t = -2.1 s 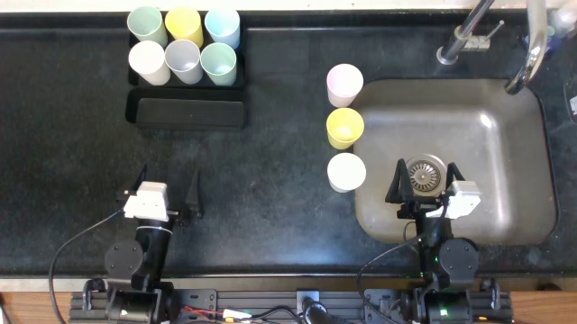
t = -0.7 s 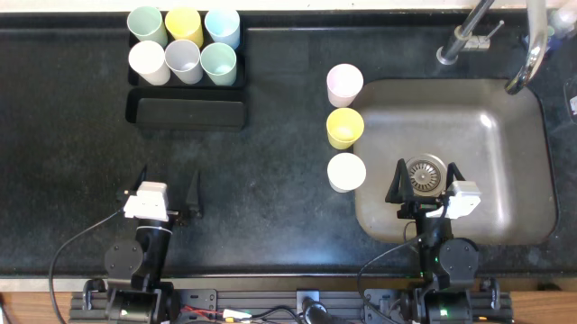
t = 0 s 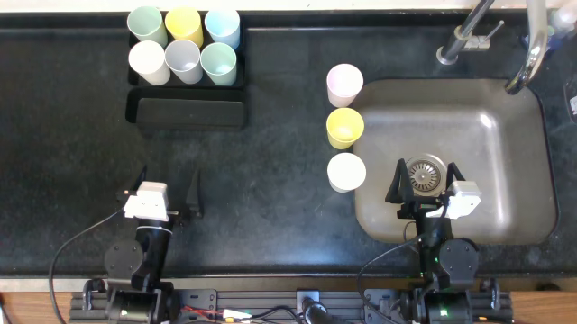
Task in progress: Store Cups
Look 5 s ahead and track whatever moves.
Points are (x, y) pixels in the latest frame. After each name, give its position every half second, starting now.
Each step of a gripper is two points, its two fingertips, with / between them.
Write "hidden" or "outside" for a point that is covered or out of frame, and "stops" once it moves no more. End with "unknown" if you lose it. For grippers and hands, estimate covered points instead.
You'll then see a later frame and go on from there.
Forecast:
pink cup: (344, 85) (344, 85) (344, 85) (344, 85) (344, 85) (344, 85) (344, 85) (337, 83) (286, 72) (135, 53) (143, 94)
left gripper: (146, 164)/(197, 168) (146, 164)/(197, 168) (153, 169)/(206, 174) (191, 41)/(240, 48) (274, 80)/(317, 82) (295, 83)/(339, 84) (299, 86)/(340, 87) (302, 83)/(330, 83) (265, 68)/(270, 68) (110, 56)/(115, 54) (123, 94)/(127, 91)

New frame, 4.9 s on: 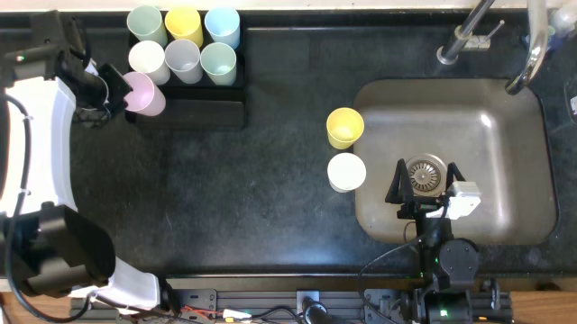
yellow cup: (344, 128) (344, 128) (344, 128) (344, 128) (344, 128) (344, 128) (344, 128) (344, 128) (336, 125) (326, 122) (292, 114)
left gripper: (123, 94)/(127, 91) (123, 95)/(128, 92) (124, 96)/(128, 94) (124, 96)/(129, 94) (103, 113)/(136, 84) (236, 131)/(276, 110) (307, 144)/(347, 137) (308, 142)/(348, 129) (306, 136)/(335, 124) (305, 129)/(321, 123) (279, 118)/(284, 116)

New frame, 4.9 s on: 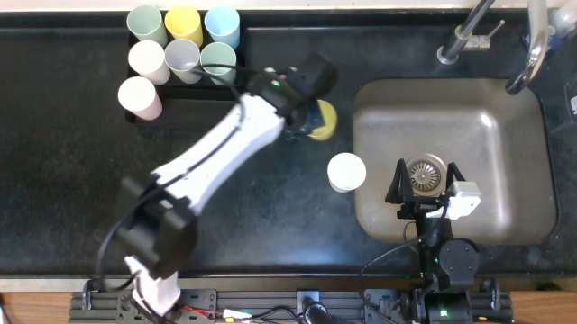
yellow cup: (318, 120) (188, 92) (177, 91) (179, 95) stops
left gripper: (305, 124)/(310, 122) (176, 95)/(181, 92) (165, 94)/(170, 90) (168, 97)/(173, 94) (169, 99)/(174, 95) (151, 119)/(188, 86) (127, 140)/(163, 106) (124, 146)/(170, 131) (135, 155)/(186, 157) (145, 166)/(196, 169) (142, 165)/(193, 167)

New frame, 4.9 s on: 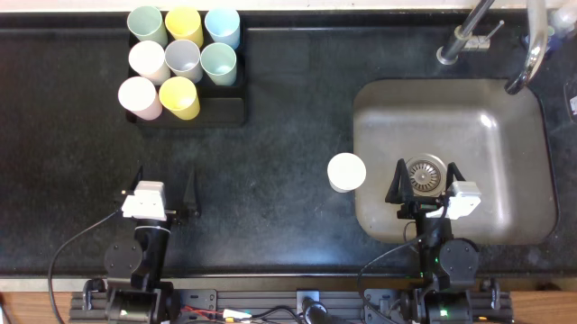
white cup: (346, 172) (346, 172) (346, 172) (346, 172) (346, 172) (347, 171) (347, 169) (343, 153) (270, 115) (219, 93) (222, 97)
right gripper: (401, 159)/(452, 163) (401, 159)/(452, 163) (401, 161)/(453, 166) (379, 172)/(429, 170) (361, 177)/(404, 163) (359, 174)/(390, 159) (360, 170)/(374, 163) (356, 154)/(360, 151) (283, 118)/(288, 115) (231, 99)/(236, 96) (233, 106)/(237, 103)

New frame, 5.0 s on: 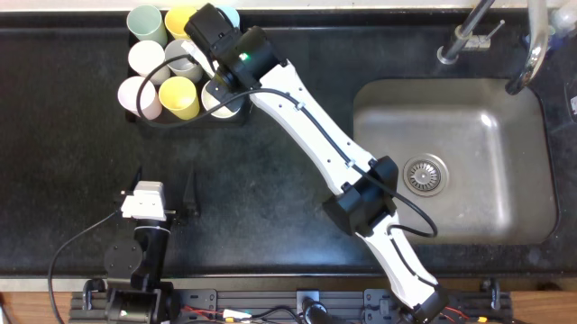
right gripper: (233, 106)/(237, 103) (232, 108)/(236, 105) (234, 111)/(238, 107) (226, 118)/(254, 95) (238, 69)/(275, 49) (374, 72)/(422, 67) (380, 89)/(435, 89) (400, 107)/(459, 113) (429, 129)/(489, 142) (433, 151)/(492, 167) (427, 159)/(483, 174)

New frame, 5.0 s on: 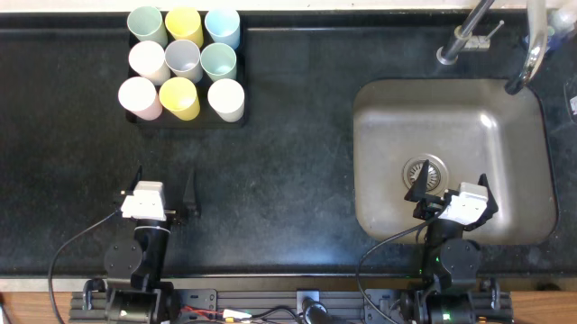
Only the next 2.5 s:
right gripper: (427, 159)/(483, 174) (424, 158)/(481, 172) (389, 164)/(443, 159) stops

